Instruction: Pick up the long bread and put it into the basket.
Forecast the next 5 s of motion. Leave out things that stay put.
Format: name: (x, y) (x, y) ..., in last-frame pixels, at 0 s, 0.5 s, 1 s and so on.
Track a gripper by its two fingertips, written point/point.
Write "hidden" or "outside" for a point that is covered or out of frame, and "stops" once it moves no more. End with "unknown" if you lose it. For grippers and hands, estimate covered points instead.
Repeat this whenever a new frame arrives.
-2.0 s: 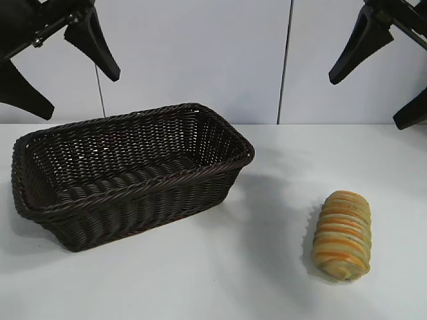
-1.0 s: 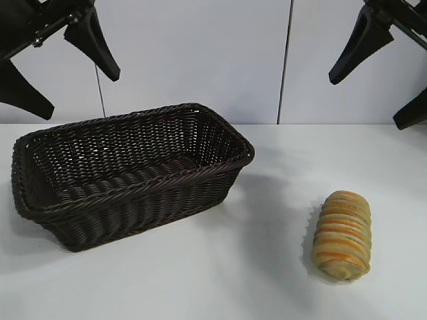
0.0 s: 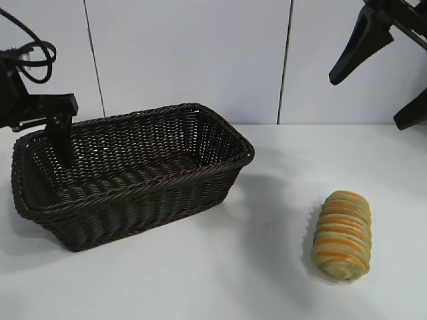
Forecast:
dark wicker basket: (131, 175) (133, 175) (146, 176) (159, 180) (172, 184) (179, 187) stops
left gripper: (69, 167)/(0, 183) (72, 195)/(14, 209) (62, 193)/(43, 195) (76, 191)/(57, 193) (90, 190)/(70, 191) (107, 174)/(55, 176) (100, 115)/(33, 122) outside outside outside outside
right gripper: (333, 84)/(398, 127) (333, 84)/(398, 127) (333, 84)/(398, 128) (334, 85)/(399, 129) (334, 85)/(399, 129) (334, 85)/(400, 129) (334, 86)/(400, 130) (335, 88)/(401, 131) (336, 89)/(403, 132) stops

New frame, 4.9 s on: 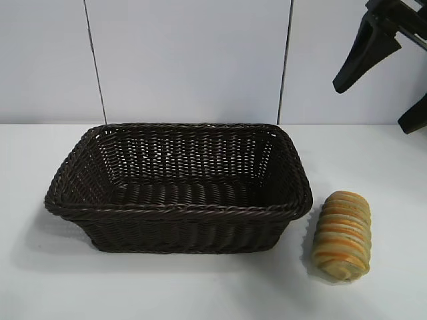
long striped bread: (342, 236) (342, 236) (342, 236) (342, 236) (343, 236) (344, 237) (346, 237) (353, 192) (340, 127) (277, 114) (218, 151)
right gripper: (338, 92)/(404, 132) (338, 92)/(404, 132) (338, 93)/(404, 131) (367, 125)/(418, 149) (378, 157)/(418, 171) (364, 189)/(395, 198) (350, 221)/(373, 226) (351, 188)/(370, 190) (336, 123)/(355, 124) (270, 113)/(289, 111) (207, 155)/(226, 148)

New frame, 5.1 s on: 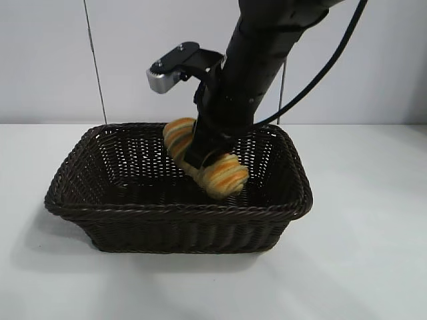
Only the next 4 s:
long striped bread: (204, 159) (204, 175) stops
right gripper: (191, 165)/(211, 157) (189, 165)/(219, 152) (184, 123)/(232, 104) (212, 65)/(274, 52) (303, 38)/(369, 30) (392, 32)/(417, 27) outside outside outside

